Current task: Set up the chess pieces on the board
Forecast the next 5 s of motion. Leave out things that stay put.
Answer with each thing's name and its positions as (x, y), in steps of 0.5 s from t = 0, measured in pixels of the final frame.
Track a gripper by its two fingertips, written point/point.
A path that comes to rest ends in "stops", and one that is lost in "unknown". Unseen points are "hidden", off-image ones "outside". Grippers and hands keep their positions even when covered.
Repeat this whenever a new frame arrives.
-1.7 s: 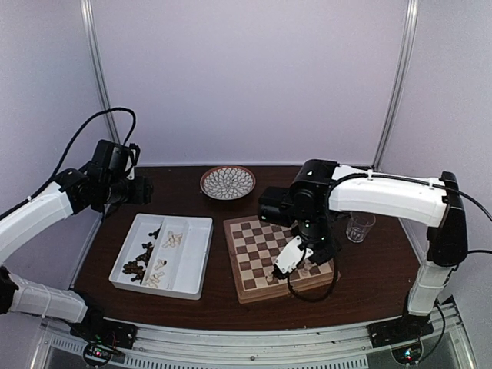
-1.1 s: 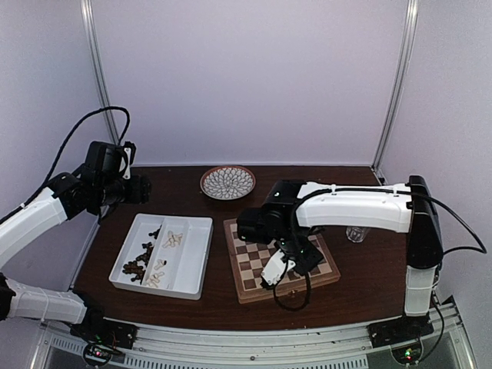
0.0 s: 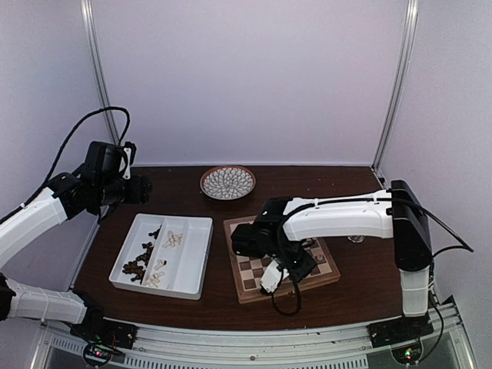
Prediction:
robot's left gripper: (130, 186)/(152, 187) (130, 186)/(152, 187) (131, 187)/(152, 187) (131, 187)/(153, 188) (134, 190)/(156, 191) (145, 183)/(165, 187) (141, 187)/(161, 192) stops
robot's right gripper: (305, 269)/(302, 266) (303, 269)/(300, 266) (303, 269)/(298, 265) (304, 270)/(298, 264) (314, 251)/(308, 240) (309, 241)/(309, 229) (296, 267)/(294, 253) (293, 271)/(292, 261) (292, 273)/(291, 269) stops

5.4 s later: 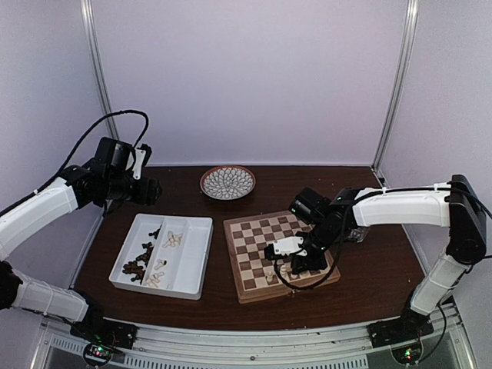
white pawn: (148, 281) (148, 281) (148, 281) (148, 281) (148, 281) (148, 281) (148, 281) (148, 281) hidden (236, 238) (250, 250)
robot's left gripper: (141, 187)/(161, 192) (142, 189)/(162, 193) (145, 230)/(157, 232) (154, 263)/(164, 267) (152, 272)/(160, 277) (155, 272)/(160, 276) (152, 275)/(158, 278) (152, 270)/(156, 272) (201, 235)/(203, 236) (239, 245)/(239, 245) (249, 258)/(248, 259)
robot's right gripper: (294, 273)/(293, 269) (298, 273)/(296, 260) (341, 241)/(345, 226) (340, 239)/(345, 224) (340, 240)/(344, 224) (340, 240)/(344, 224) (340, 240)/(344, 224) (340, 240)/(343, 225) (313, 227)/(311, 210) (275, 245)/(264, 224) (266, 252)/(253, 229)

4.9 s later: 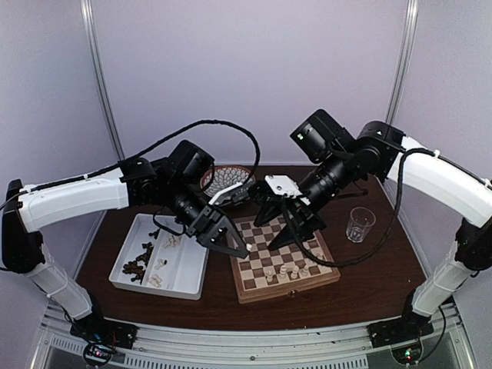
robot's left gripper: (247, 255)/(246, 256) (253, 258)/(251, 259) (255, 256)/(254, 257) (257, 256)/(254, 258) (223, 225)/(225, 230) (190, 210)/(200, 217) (181, 202)/(192, 209) stops
robot's right gripper: (269, 249)/(256, 226) (265, 259)/(252, 240) (264, 261)/(253, 246) (257, 253)/(254, 249) (273, 261)/(271, 258) (302, 259)/(301, 256) (323, 253)/(323, 251) (312, 256)/(312, 254) stops

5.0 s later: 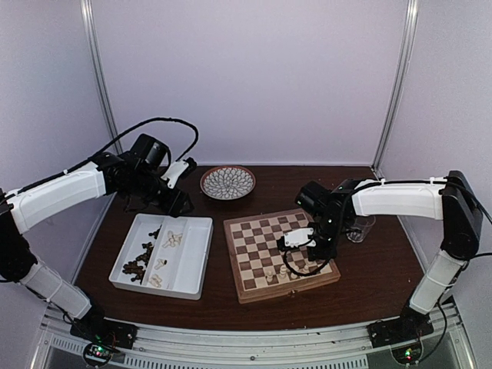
white pawn: (158, 266) (158, 266) (158, 266) (158, 266) (158, 266) (158, 266) (158, 266) hidden hidden hidden (249, 151)
robot's left gripper: (182, 203)/(193, 210) (182, 204)/(193, 210) (182, 204)/(193, 210) (150, 235)/(160, 238) (154, 263)/(162, 267) (156, 261)/(167, 267) (161, 263)/(165, 265) (160, 249)/(165, 251) (191, 190)/(194, 188) (232, 157)/(233, 152) (248, 153)/(248, 148)
robot's right gripper: (310, 259)/(310, 257) (311, 260)/(310, 257) (310, 256)/(309, 248) (338, 243)/(340, 230) (335, 248)/(338, 234) (335, 249)/(337, 234) (335, 249)/(337, 235) (334, 250)/(336, 236) (302, 185)/(305, 172) (269, 165)/(274, 154) (254, 157)/(260, 146)

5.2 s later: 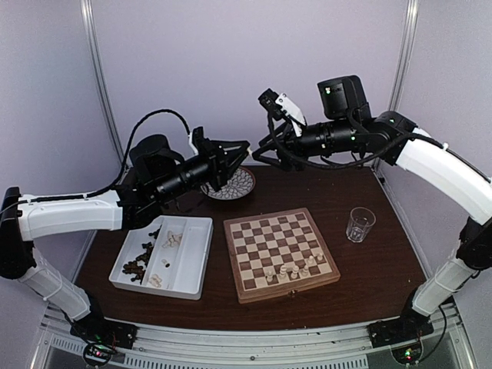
white pawn: (249, 151) (252, 147) (254, 150) (284, 188) hidden hidden hidden hidden hidden hidden (298, 254)
robot's left gripper: (248, 149)/(248, 144) (252, 147)/(252, 142) (253, 150)/(252, 139) (181, 144)/(192, 132) (171, 173)/(186, 176) (168, 175)/(183, 179) (170, 175)/(185, 179) (170, 175)/(185, 179) (171, 175)/(185, 179) (170, 175)/(184, 178) (167, 173)/(182, 176)
robot's right gripper: (253, 156)/(260, 146) (251, 155)/(256, 148) (254, 153)/(255, 151) (289, 192)/(289, 190) (307, 236)/(306, 234) (301, 247)/(300, 245) (304, 250)/(303, 249) (305, 251)/(303, 248) (305, 251)/(303, 247) (311, 218)/(310, 211) (297, 241)/(298, 234)

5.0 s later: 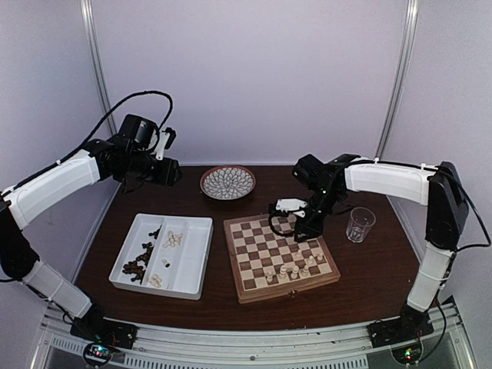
robot's left gripper: (167, 173)/(182, 176) (169, 173)/(183, 175) (169, 173)/(183, 176) (169, 173)/(183, 176) (170, 173)/(184, 176) (171, 174)/(185, 176) (165, 179)/(178, 181) (151, 246)/(160, 247) (156, 262)/(167, 260) (164, 263)/(174, 260) (164, 265)/(172, 262)
robot's right gripper: (296, 241)/(298, 234) (295, 251)/(297, 243) (298, 253)/(299, 249) (297, 254)/(297, 252) (299, 260)/(299, 258) (300, 262)/(301, 258) (311, 240)/(311, 232) (335, 241)/(338, 231) (331, 242)/(333, 233) stops

